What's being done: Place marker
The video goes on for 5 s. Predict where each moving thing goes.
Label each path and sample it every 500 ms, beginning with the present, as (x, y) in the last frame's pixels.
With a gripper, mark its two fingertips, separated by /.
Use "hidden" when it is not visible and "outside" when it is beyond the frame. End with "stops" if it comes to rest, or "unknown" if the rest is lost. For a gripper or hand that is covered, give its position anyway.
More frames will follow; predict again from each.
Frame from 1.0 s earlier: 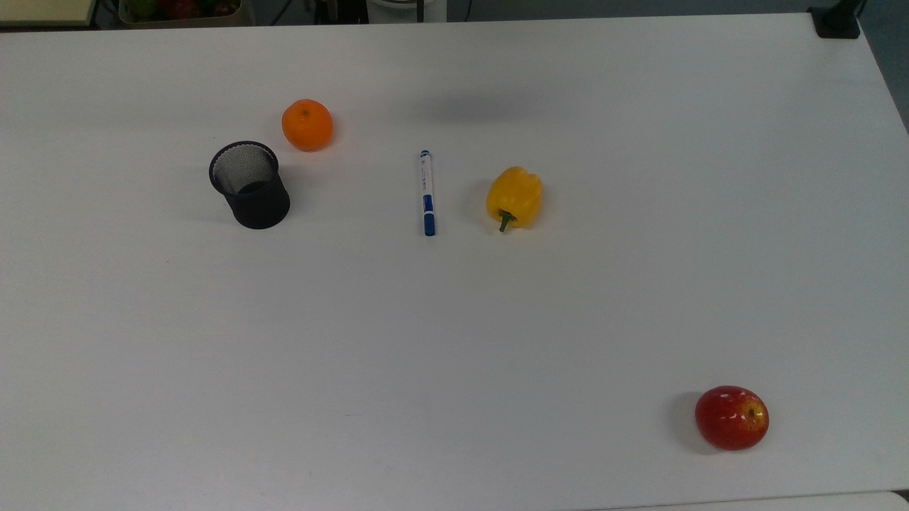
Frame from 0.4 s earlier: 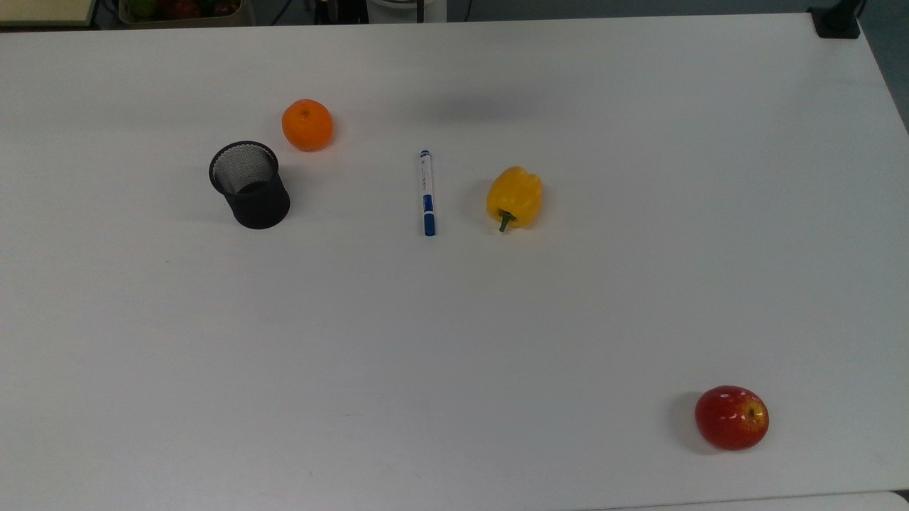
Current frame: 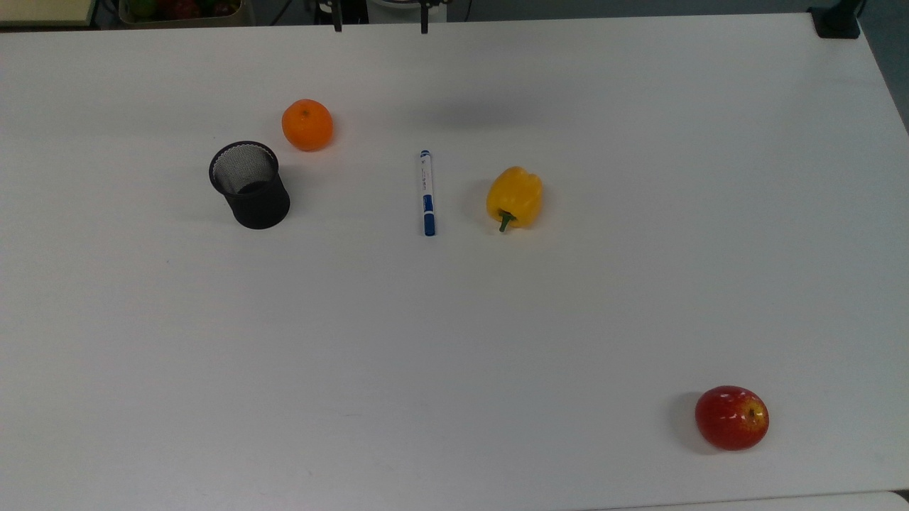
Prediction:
blue and white marker: (428, 193) (428, 193) (428, 193) (428, 193) (428, 193) (428, 193) (428, 193) (428, 193) (428, 193) (420, 155) (391, 119)
gripper: (342, 27)/(420, 28) (366, 87)/(438, 86) (374, 137)/(438, 135) (381, 178)/(441, 177) (403, 201)/(452, 201) (418, 212)/(442, 212) (416, 220)/(439, 219) (421, 222)/(434, 222) (423, 224)/(434, 224) (415, 185)/(427, 186) (390, 138)/(403, 139)

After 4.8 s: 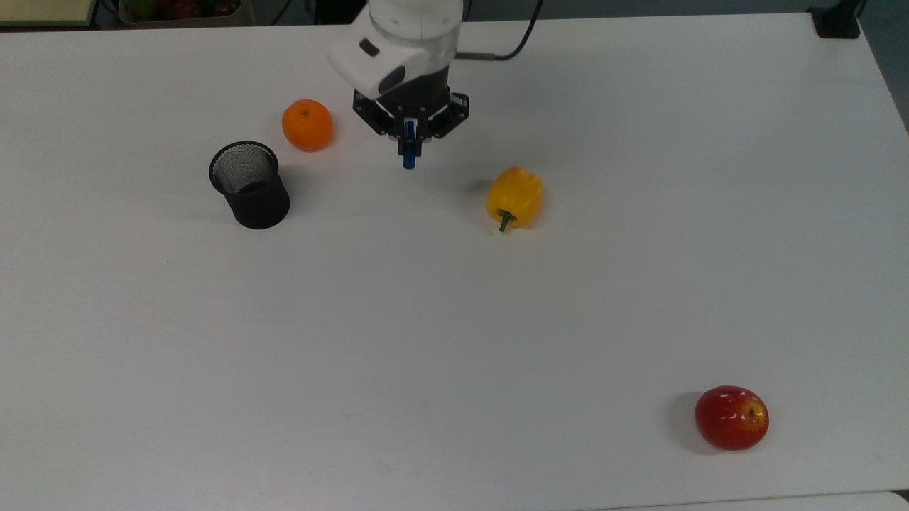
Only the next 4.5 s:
blue and white marker: (412, 122) (358, 114) (278, 132) (211, 152) (198, 169) (215, 181) (229, 187) (239, 185) stops
gripper: (403, 149)/(415, 149) (350, 137)/(363, 139) (249, 148)/(262, 151) (173, 171)/(186, 176) (171, 192)/(184, 196) (188, 208)/(200, 212) (192, 208)/(207, 213) (175, 197)/(224, 214) (182, 193)/(248, 213) (283, 167)/(355, 178)

